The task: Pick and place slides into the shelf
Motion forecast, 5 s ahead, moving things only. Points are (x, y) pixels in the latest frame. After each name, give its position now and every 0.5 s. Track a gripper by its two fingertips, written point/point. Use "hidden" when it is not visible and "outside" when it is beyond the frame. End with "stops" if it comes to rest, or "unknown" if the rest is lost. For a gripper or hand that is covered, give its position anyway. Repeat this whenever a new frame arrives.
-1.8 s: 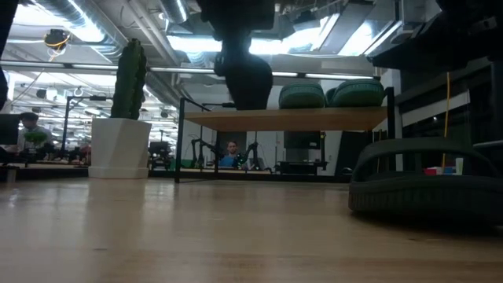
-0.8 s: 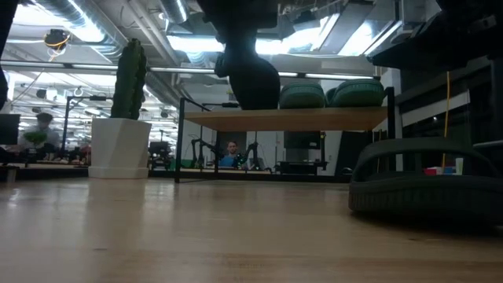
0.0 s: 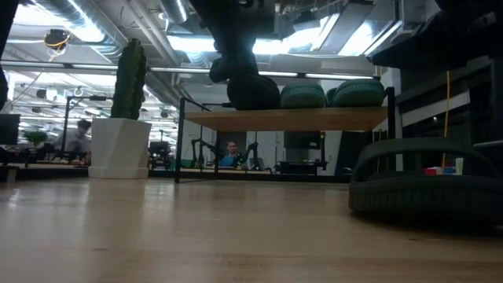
robot's left gripper: (257, 78)/(257, 78) (256, 79)/(256, 81) (260, 79)/(258, 85) (263, 67)/(262, 75) (262, 30)/(262, 39) (214, 12)/(216, 15) (207, 49)/(207, 51) (200, 38)/(196, 37) (167, 9)/(160, 7) outside (143, 15)/(132, 14)
robot's right gripper: (374, 62)/(374, 63) (374, 58)/(373, 58) (374, 58)/(373, 58) (374, 58)/(373, 58) (374, 58)/(373, 58) (374, 57)/(373, 58) (372, 47)/(371, 48) (371, 16)/(371, 16) outside (425, 26)/(424, 27) (463, 103)/(463, 103)

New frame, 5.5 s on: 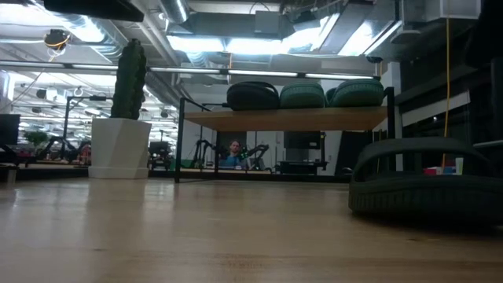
black slide sandal: (431, 184) (431, 184) (431, 184) (431, 184) (431, 184) (431, 184) (431, 184) (431, 184) (410, 169) (390, 154) (360, 128)
robot's left gripper: (142, 17)/(132, 15) (139, 26)/(128, 25) (139, 26)/(128, 25) (139, 26)/(128, 25) (139, 27)/(128, 26) (143, 32)/(134, 29) (148, 36)/(140, 34) (147, 36)/(139, 33) (147, 36)/(139, 33) (143, 34)/(133, 31) (140, 33)/(128, 28)
robot's right gripper: (476, 75)/(476, 75) outside (453, 91)/(453, 91) (382, 90)/(382, 90) (421, 96)/(421, 96) (433, 114)/(432, 118) (446, 107)/(441, 130) (448, 134)/(439, 159) (453, 152)/(444, 171) (432, 140)/(431, 142) (385, 66)/(384, 69)

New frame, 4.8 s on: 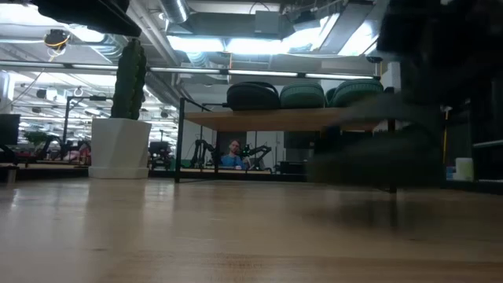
black slide sandal: (377, 145) (335, 103) (299, 69) (288, 69) (270, 54) (268, 58) (267, 58) (267, 57) (267, 59) (266, 61) (264, 62)
robot's left gripper: (140, 33)/(128, 28) (142, 27)/(130, 22) (167, 4)/(158, 7) (196, 11)/(191, 20) outside/(189, 1) outside/(203, 3) (237, 23)/(232, 40) (242, 21)/(237, 37) (247, 32)/(244, 39) (245, 37)/(245, 37) (243, 37)/(243, 37)
robot's right gripper: (410, 113)/(409, 115) (356, 40)/(356, 42) (316, 35)/(316, 37) (308, 41)/(308, 43) (290, 26)/(290, 28) (282, 32)/(283, 33) (282, 31)/(283, 33) (282, 31)/(283, 32) (282, 30)/(282, 32) (282, 30)/(282, 32) (281, 26)/(282, 32)

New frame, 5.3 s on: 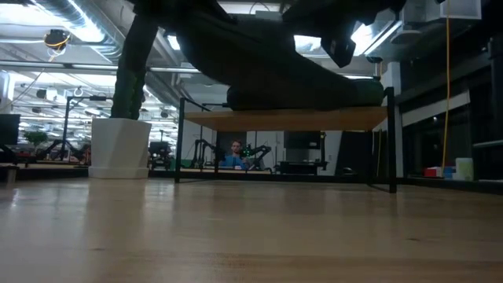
black slide sandal: (263, 64) (229, 36) (213, 19) (211, 35) (210, 56) (207, 73) (204, 90) (205, 93) (206, 95) stops
robot's left gripper: (234, 31)/(234, 31) outside outside outside (200, 32)/(200, 32) (202, 57)/(202, 57) (205, 76)/(205, 76) (211, 80)/(211, 80) (214, 82)/(214, 83) (217, 83)/(217, 87) (215, 65)/(216, 71)
robot's right gripper: (285, 21)/(285, 31) (288, 21)/(286, 39) (287, 30)/(287, 31) (284, 2)/(284, 3) (273, 29)/(273, 29) (268, 28)/(268, 28) stops

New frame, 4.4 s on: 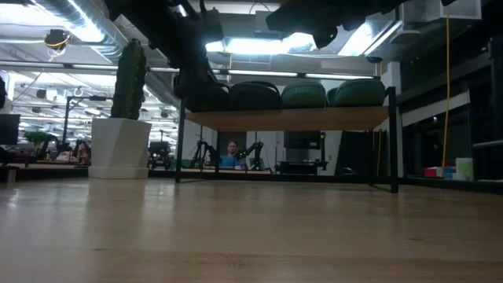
robot's left gripper: (216, 83)/(217, 87) (215, 70)/(216, 76) (209, 36)/(209, 39) (168, 27)/(168, 27) (143, 40)/(143, 40) (123, 41)/(123, 41) (129, 60)/(129, 60) (128, 60)/(128, 60) (134, 66)/(134, 66) stops
robot's right gripper: (268, 28)/(268, 28) (268, 28)/(268, 28) (265, 18)/(265, 19) (257, 25)/(257, 25) (263, 1)/(263, 2) outside outside (363, 0)/(363, 0) (392, 36)/(392, 36) (395, 50)/(394, 51) (395, 51)/(393, 53)

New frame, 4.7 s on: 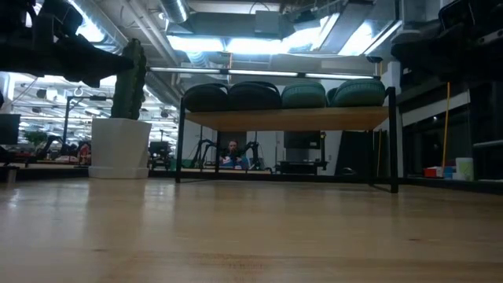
robot's right gripper: (395, 51)/(394, 51) (396, 58)/(393, 60) (396, 59)/(393, 60) (408, 61)/(405, 62) (416, 62)/(412, 63) (410, 68)/(407, 69) stops

